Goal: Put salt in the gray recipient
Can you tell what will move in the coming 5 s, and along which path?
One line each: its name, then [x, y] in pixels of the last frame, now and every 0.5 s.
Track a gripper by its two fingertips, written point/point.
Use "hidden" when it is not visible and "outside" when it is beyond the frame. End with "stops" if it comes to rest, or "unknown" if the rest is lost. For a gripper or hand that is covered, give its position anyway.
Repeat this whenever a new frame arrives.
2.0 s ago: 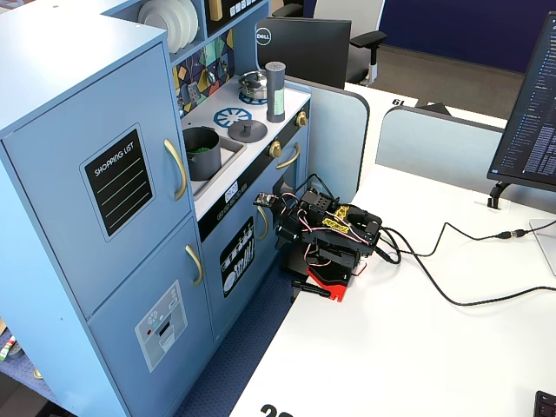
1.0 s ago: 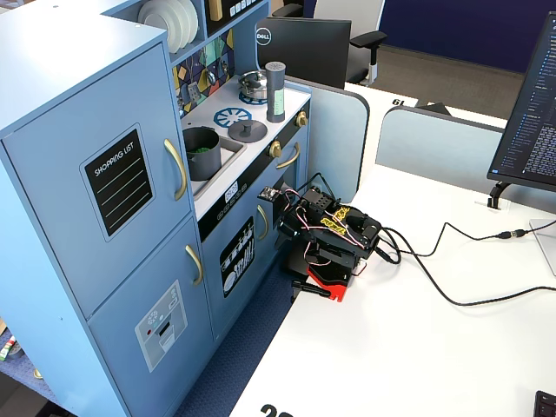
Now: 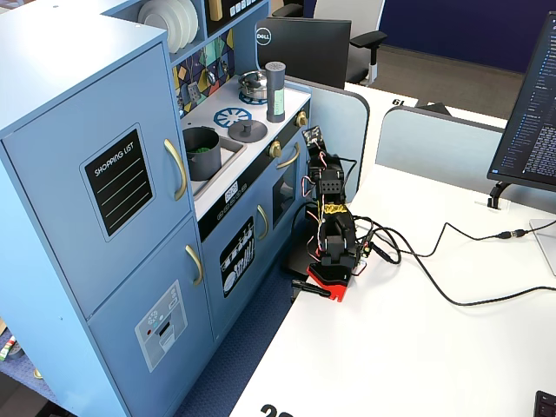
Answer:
gray salt shaker: [275, 92] [275, 92] [275, 92] [275, 92] [275, 92] [267, 90] [246, 86] [205, 109] [192, 115] [191, 114] [190, 109]
black robot gripper: [308, 175]/[312, 175] [291, 134]/[306, 130] [265, 111]/[294, 103] [259, 101]/[288, 93] [257, 96]/[283, 89] [248, 89]/[271, 86] [231, 82]/[250, 84] [190, 97]/[206, 97] [177, 96]/[183, 113] [177, 94]/[180, 116] [180, 88]/[179, 112]

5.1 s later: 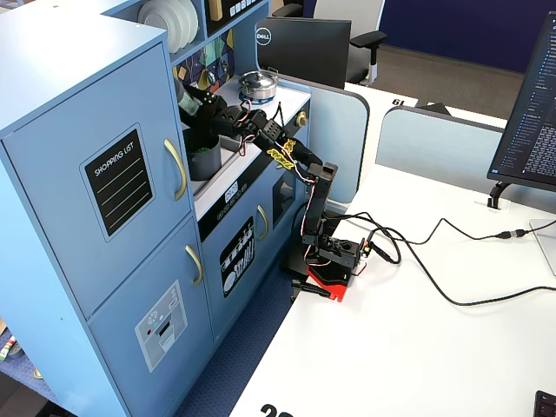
gray salt shaker: [189, 106] [190, 116] [189, 123] [186, 116] [189, 119] [213, 98] [255, 74] [269, 75] [270, 81] [273, 86] [275, 90]
black robot gripper: [181, 85]/[178, 109] [179, 98]/[178, 118] [176, 110]/[176, 126] [175, 96]/[174, 117] [176, 104]/[178, 120] [199, 87]/[211, 95] [242, 71]/[261, 70] [255, 75]/[276, 71] [257, 81]/[277, 77] [259, 86]/[280, 82] [260, 92]/[282, 87]

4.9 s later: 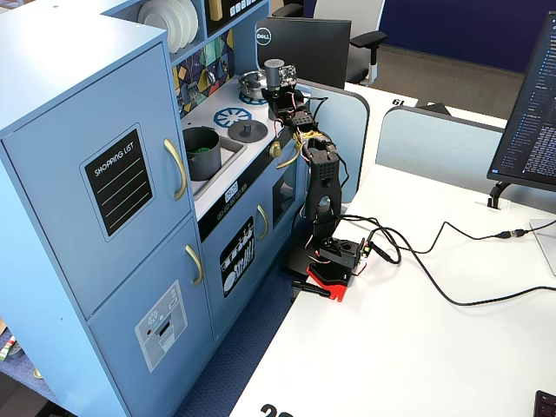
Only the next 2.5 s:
black robot gripper: [261, 89]/[281, 86] [256, 102]/[285, 92] [268, 169]/[286, 170] [266, 222]/[276, 235] [273, 243]/[279, 247] [277, 246]/[280, 248]

